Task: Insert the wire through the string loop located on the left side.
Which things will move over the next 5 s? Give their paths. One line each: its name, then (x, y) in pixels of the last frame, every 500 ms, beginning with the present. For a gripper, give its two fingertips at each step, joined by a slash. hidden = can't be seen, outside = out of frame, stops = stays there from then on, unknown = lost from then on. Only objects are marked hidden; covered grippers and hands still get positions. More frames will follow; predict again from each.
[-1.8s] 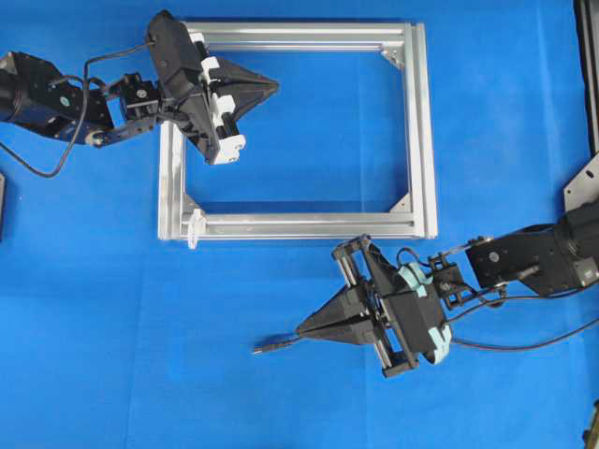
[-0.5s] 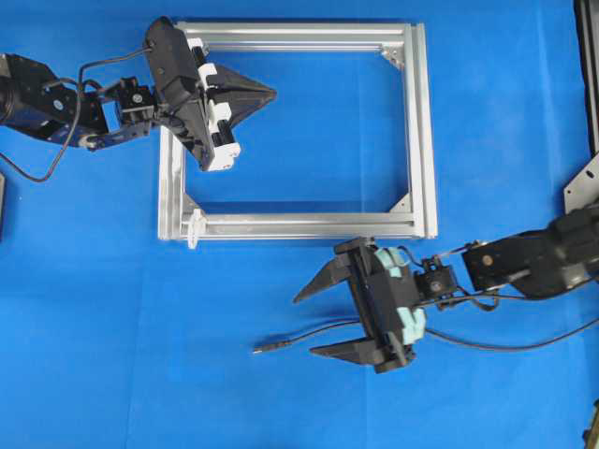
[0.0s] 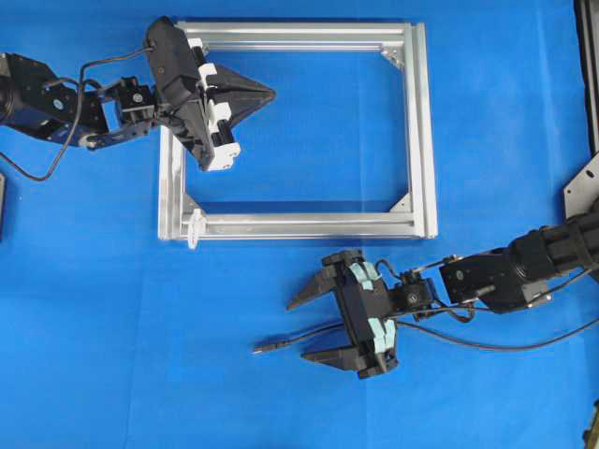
black wire with plug: (424, 333) (423, 332) (422, 331) (422, 330) (422, 327) (422, 327) (422, 310) (422, 287) (422, 265) (414, 264) (404, 265)
robot's right gripper: (302, 365)/(288, 308) (296, 340)/(296, 339) (297, 341)/(296, 339) (301, 341)/(301, 340) (303, 341)/(303, 340) (304, 341)/(303, 340) (297, 296)/(297, 295) (298, 234)/(298, 233) (298, 234)/(298, 233) (286, 233)/(286, 232) (243, 232)/(243, 231)

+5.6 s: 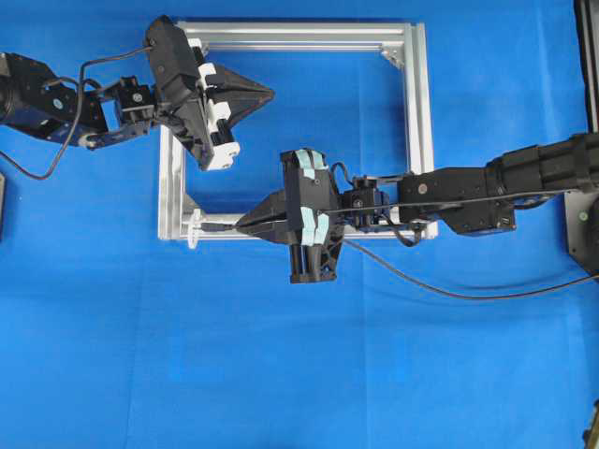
black wire with plug: (391, 266) (391, 266) (391, 266) (391, 266) (390, 266) (384, 265) (371, 264) stops
robot's left gripper: (267, 97)/(268, 101) (266, 97)/(268, 101) (266, 97)/(268, 101) (266, 97)/(268, 101) (266, 97)/(268, 101) (266, 98)/(268, 101) (266, 98)/(268, 101) (255, 99)/(256, 103) (173, 113)/(174, 117) (136, 121)/(138, 125) (143, 199)/(143, 204)
robot's right gripper: (239, 227)/(239, 226) (239, 226)/(239, 225) (239, 226)/(239, 225) (239, 227)/(239, 226) (239, 226)/(239, 225) (221, 227)/(221, 226) (195, 229)/(195, 228) (194, 228)/(194, 227) (195, 224)/(195, 223) stops

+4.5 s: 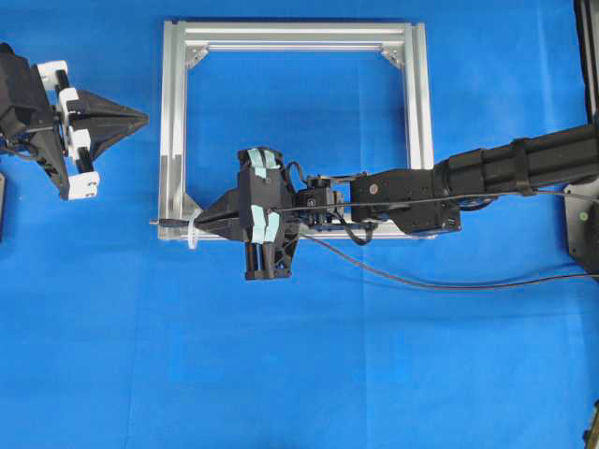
robot's left gripper: (137, 121)/(138, 125) (143, 203)/(142, 208) (145, 220)/(144, 224) (148, 200)/(142, 244) (154, 186)/(147, 246) (170, 192)/(166, 248) (170, 192)/(166, 249) (170, 199)/(167, 241) (169, 216)/(168, 225) stops
robot's right gripper: (195, 222)/(195, 220) (195, 221)/(195, 220) (195, 219)/(195, 218) (195, 218)/(195, 217) (195, 219)/(195, 218) (195, 217)/(195, 216) (195, 217)/(195, 216) (195, 217)/(195, 216) (196, 217)/(196, 216) (196, 244)/(200, 190) (197, 248)/(202, 187)

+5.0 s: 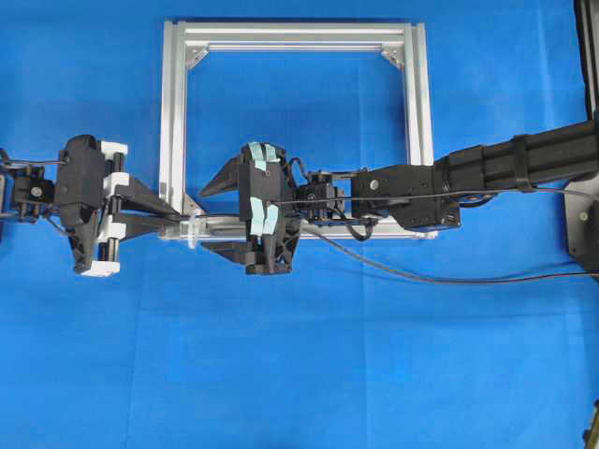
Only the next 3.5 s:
black wire with plug: (369, 259) (348, 264) (329, 261) (309, 258) (314, 258) (319, 257) stops
robot's left gripper: (167, 215)/(167, 224) (125, 216)/(124, 225) (69, 210)/(67, 220) (39, 195)/(38, 205) (43, 208)/(40, 218) (48, 190)/(36, 239) (50, 183)/(34, 245) (52, 175)/(38, 239)
robot's right gripper: (197, 248)/(202, 187) (197, 248)/(202, 187) (198, 248)/(203, 187) (197, 248)/(202, 187) (197, 248)/(202, 187) (196, 248)/(202, 187) (197, 248)/(202, 187) (189, 238)/(194, 171)

